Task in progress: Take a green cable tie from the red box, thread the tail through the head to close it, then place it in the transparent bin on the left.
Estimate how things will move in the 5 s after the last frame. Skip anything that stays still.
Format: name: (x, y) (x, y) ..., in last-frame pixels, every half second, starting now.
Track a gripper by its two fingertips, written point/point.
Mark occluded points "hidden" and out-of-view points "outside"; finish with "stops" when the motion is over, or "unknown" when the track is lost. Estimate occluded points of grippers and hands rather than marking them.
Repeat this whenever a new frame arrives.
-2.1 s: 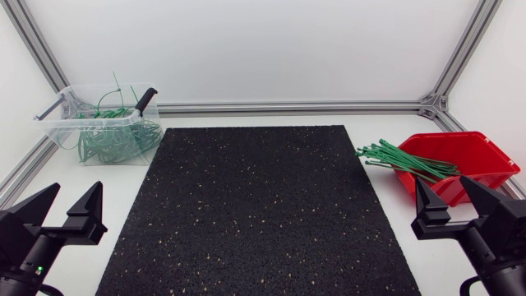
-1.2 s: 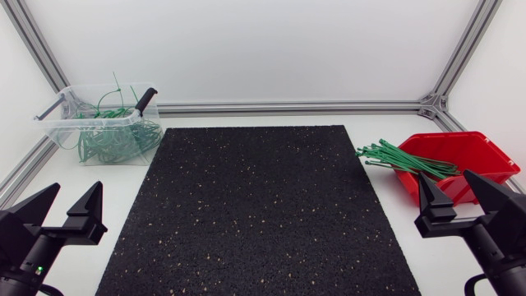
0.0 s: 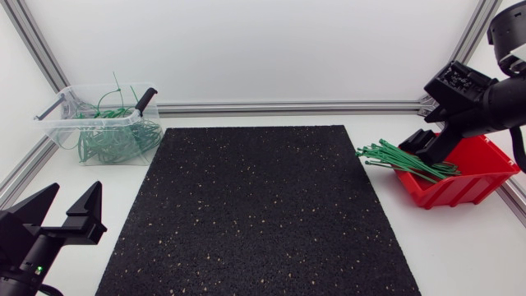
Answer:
green cable tie: (413, 169) (413, 169) (413, 169) (413, 169) (413, 169) (413, 169) (413, 169) (415, 171) (420, 167) (428, 154) (425, 158)
right gripper: (399, 147)/(425, 119) (393, 173)/(397, 144) (380, 179)/(377, 155) (378, 184)/(375, 165) (384, 186)/(381, 168) (378, 180)/(376, 163) (375, 178)/(373, 166) (378, 175)/(378, 170) (386, 165)/(386, 163) (397, 145)/(397, 143) (393, 145)/(393, 143)

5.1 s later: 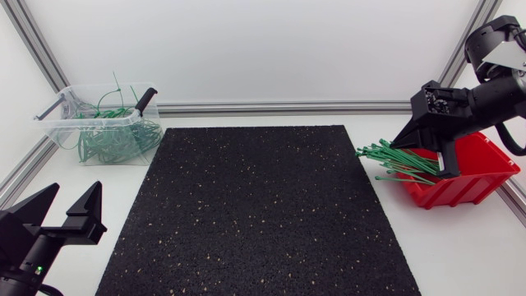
green cable tie: (424, 160) (403, 125) (342, 92) (265, 123) (231, 163) (246, 190) (262, 200) (267, 211) (268, 216) stops
right gripper: (391, 146)/(391, 144) (378, 79)/(378, 75) (335, 21)/(335, 16) (269, 61)/(270, 57) (244, 103)/(245, 99) (272, 136)/(274, 132) (297, 155)/(294, 145) (285, 156)/(292, 134) (262, 183)/(270, 154) (245, 234)/(237, 203) (228, 246)/(220, 223)

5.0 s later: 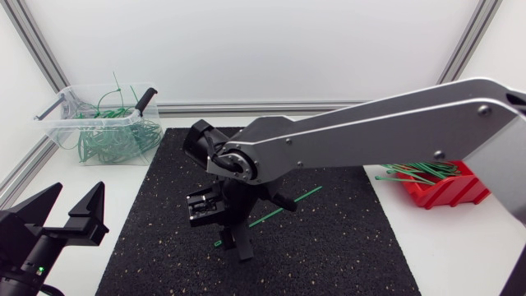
green cable tie: (268, 216) (268, 216) (268, 216) (268, 220) (268, 220) (269, 219) (274, 223) (279, 223) (274, 206) (270, 188) (260, 177)
left gripper: (61, 183)/(103, 182) (61, 183)/(103, 182) (61, 183)/(103, 182) (61, 183)/(103, 182) (61, 183)/(103, 182) (61, 183)/(103, 182) (61, 183)/(103, 182) (65, 181)/(105, 179) (75, 174)/(112, 171) (85, 167)/(119, 163) (127, 146)/(150, 145)
right gripper: (228, 246)/(220, 223) (233, 256)/(225, 233) (229, 243)/(226, 232) (235, 247)/(233, 243) (239, 254)/(233, 244) (241, 256)/(234, 244) (241, 250)/(237, 243) (237, 234)/(236, 231) (231, 201)/(231, 198) (226, 169)/(226, 165) (214, 147)/(216, 144)

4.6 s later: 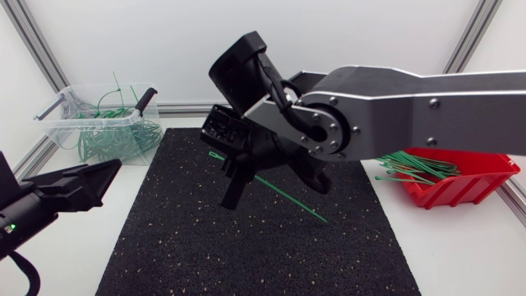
green cable tie: (269, 185) (257, 174) (250, 166) (247, 163) (247, 171) (242, 168) (241, 168) (241, 168) (232, 166) (236, 185) (237, 196)
left gripper: (87, 165)/(120, 161) (137, 141)/(157, 141) (173, 126)/(186, 128) (192, 123)/(202, 126) (192, 115)/(201, 118) (195, 115)/(200, 117) (195, 115)/(199, 117) (196, 116)/(198, 117) (194, 117)/(196, 118) (206, 137)/(208, 139) (215, 155)/(216, 157)
right gripper: (224, 162)/(225, 159) (212, 143)/(213, 140) (203, 128)/(205, 125) (200, 121)/(201, 118) (201, 131)/(203, 127) (196, 128)/(197, 125) (195, 128)/(197, 125) (194, 128)/(196, 124) (220, 137)/(227, 128) (239, 162)/(245, 149) (219, 183)/(226, 168)

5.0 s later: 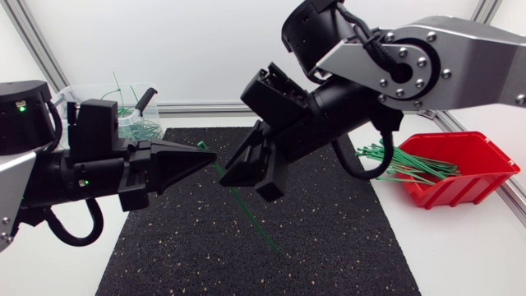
green cable tie: (237, 196) (235, 201) (241, 209) (238, 201) (233, 200) (233, 201) (231, 209) (230, 216) stops
left gripper: (215, 155)/(216, 157) (215, 161)/(216, 164) (207, 157)/(218, 169) (190, 139)/(204, 153) (200, 146)/(213, 157) (203, 141)/(208, 148) (203, 145)/(208, 152) (203, 149)/(209, 155) stops
right gripper: (219, 183)/(226, 168) (215, 183)/(219, 173) (214, 178)/(215, 175) (212, 171)/(214, 169) (210, 168)/(211, 165) (209, 167)/(210, 164) (207, 172)/(208, 169) (205, 176)/(206, 173) stops

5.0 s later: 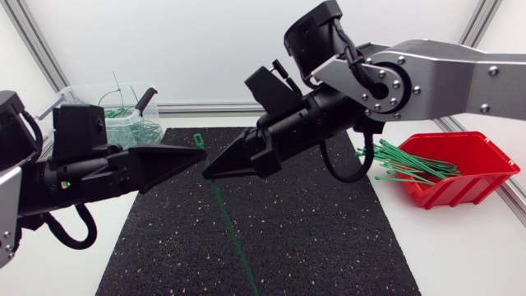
green cable tie: (226, 216) (220, 207) (217, 198) (214, 209) (209, 215) (203, 218) (199, 220) (201, 224) stops
left gripper: (205, 152)/(206, 155) (202, 147)/(203, 149) (204, 134)/(204, 136) (208, 139)/(208, 141) (210, 145)/(210, 147) (211, 149)/(210, 151) (212, 153)/(211, 156) (215, 157)/(215, 160) (217, 159)/(216, 161) stops
right gripper: (203, 176)/(204, 173) (230, 188)/(237, 172) (247, 193)/(251, 157) (251, 197)/(240, 142) (233, 228)/(227, 176) (211, 266)/(215, 221) (191, 294)/(205, 262) (179, 294)/(200, 283) (177, 294)/(195, 291) (179, 294)/(191, 293) (180, 294)/(187, 294)

